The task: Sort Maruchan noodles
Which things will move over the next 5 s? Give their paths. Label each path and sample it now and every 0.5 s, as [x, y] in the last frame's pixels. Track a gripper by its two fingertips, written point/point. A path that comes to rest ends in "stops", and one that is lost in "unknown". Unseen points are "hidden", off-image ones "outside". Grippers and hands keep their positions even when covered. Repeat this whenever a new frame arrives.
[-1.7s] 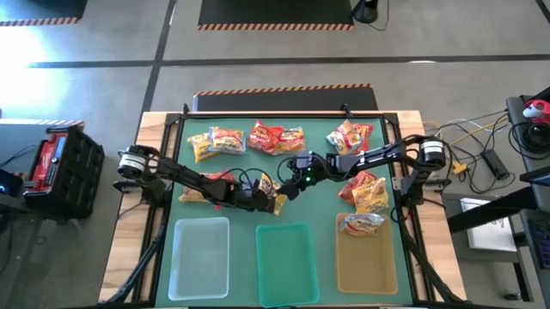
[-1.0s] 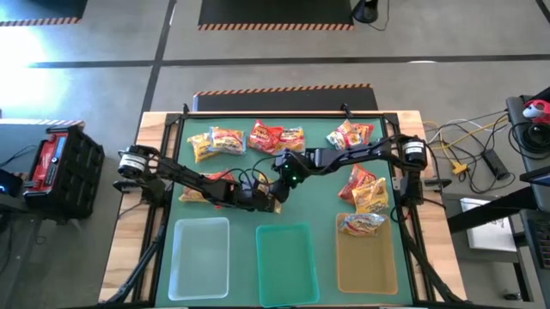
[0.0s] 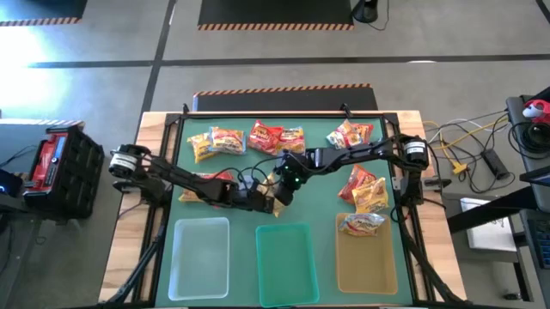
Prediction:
robot's right gripper: [278, 192]/[278, 192] [279, 191]/[279, 191] [281, 192]/[281, 192] [278, 195]/[278, 195] [278, 199]/[279, 195] [273, 195]/[277, 187] [271, 200]/[276, 192] [268, 196]/[273, 188] [276, 199]/[281, 190] [274, 205]/[280, 197] [270, 205]/[276, 197]

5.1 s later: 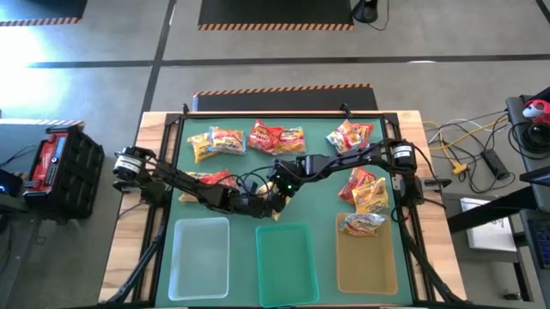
yellow noodle packet: [273, 201] [273, 201] [273, 201] [273, 204] [275, 214] [277, 224] [280, 229] [284, 234] stops
robot's left gripper: [262, 201]/[266, 202] [262, 204]/[265, 205] [260, 207]/[264, 209] [258, 205]/[261, 207] [246, 199]/[250, 201] [241, 195]/[244, 198] [248, 210]/[250, 213] [246, 219]/[248, 222] [245, 212]/[247, 215] [246, 195]/[248, 198] [237, 189]/[240, 191]
robot's right gripper: [271, 205]/[276, 198] [272, 202]/[274, 199] [272, 202]/[274, 199] [275, 197]/[277, 194] [282, 199]/[283, 195] [283, 225]/[283, 221] [292, 237]/[291, 231] [291, 237]/[290, 226] [281, 219]/[279, 208] [274, 167]/[279, 158] [263, 158]/[269, 150]

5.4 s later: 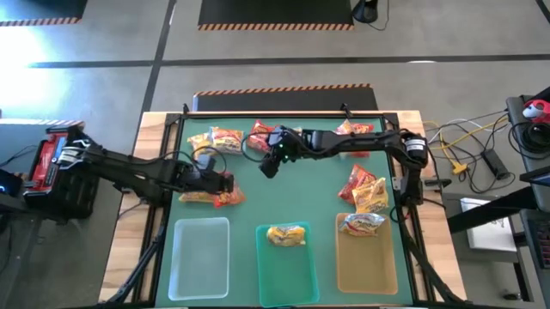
red noodle packet: [225, 189] [227, 189] [234, 187] [242, 185] stops
robot's left gripper: [225, 181]/[229, 181] [209, 188]/[213, 188] [215, 189]/[219, 188] [228, 190]/[231, 189] [232, 193]/[238, 192] [229, 191]/[237, 192] [226, 191]/[235, 189] [227, 193]/[235, 190] [230, 190]/[238, 187] stops
robot's right gripper: [263, 157]/[269, 150] [262, 170]/[267, 164] [260, 176]/[264, 170] [257, 175]/[262, 169] [257, 174]/[261, 168] [257, 175]/[261, 169] [260, 179]/[264, 173] [255, 180]/[259, 174] [258, 182]/[262, 176] [255, 180]/[259, 173] [255, 184]/[259, 178]

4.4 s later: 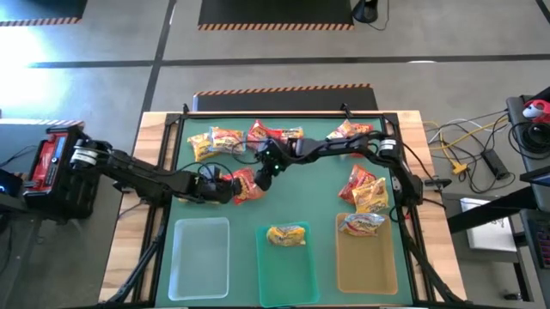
red noodle packet: [244, 185] [244, 186] [244, 186] [246, 185] [246, 186] [244, 188] [219, 201] [200, 211] [198, 214] [196, 216] [196, 218]
robot's left gripper: [229, 190]/[237, 188] [231, 190]/[239, 188] [232, 189]/[241, 187] [237, 187]/[245, 185] [239, 189]/[244, 188] [239, 188]/[243, 189] [229, 208]/[230, 211] [190, 206]/[192, 211] [188, 211]/[188, 216] stops
robot's right gripper: [255, 179]/[259, 172] [256, 185]/[260, 179] [255, 183]/[259, 176] [256, 185]/[260, 178] [257, 186]/[261, 180] [267, 184]/[270, 176] [272, 185]/[276, 177] [273, 185]/[277, 177] [273, 181]/[277, 174] [273, 176]/[278, 169] [273, 176]/[279, 169]

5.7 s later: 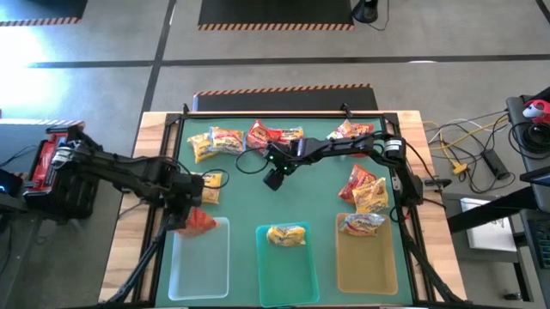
red noodle packet: [196, 221] [202, 249] stops
robot's left gripper: [185, 219]/[184, 228] [192, 188]/[195, 198] [195, 173]/[198, 184] [204, 162]/[206, 173] [212, 146]/[215, 155] [243, 140]/[248, 146] [244, 136]/[250, 141] [249, 138]/[255, 141] [251, 138]/[257, 139] [257, 140]/[260, 140] [258, 146]/[262, 146]
robot's right gripper: [273, 176]/[279, 169] [273, 175]/[279, 168] [278, 177]/[284, 170] [287, 178]/[293, 171] [287, 173]/[293, 166] [288, 164]/[293, 157] [295, 154]/[299, 147] [281, 140]/[285, 135] [275, 132]/[281, 128] [274, 135]/[280, 132] [270, 142]/[274, 139]

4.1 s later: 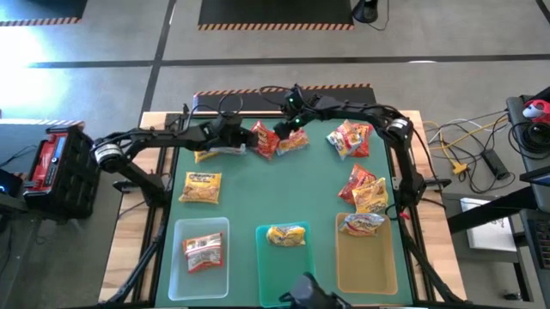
red noodle packet: [265, 140] [264, 141] [264, 142] [264, 143] [266, 144] [268, 146] [272, 155] [274, 166] [268, 170] [263, 171] [261, 171]
robot's left gripper: [251, 138]/[256, 138] [258, 141]/[262, 141] [258, 146]/[261, 146] [259, 146]/[262, 146] [257, 147]/[260, 147] [250, 143]/[252, 144] [245, 150]/[251, 154] [254, 150]/[257, 157] [255, 152]/[258, 160] [253, 158]/[256, 166] [254, 164]/[257, 172]
robot's right gripper: [275, 134]/[280, 130] [274, 136]/[279, 133] [268, 142]/[273, 139] [267, 149]/[270, 146] [270, 147]/[270, 147] [279, 149]/[279, 149] [283, 150]/[283, 150] [284, 166]/[284, 165] [277, 168]/[277, 167] [273, 167]/[273, 167] [271, 166]/[271, 165]

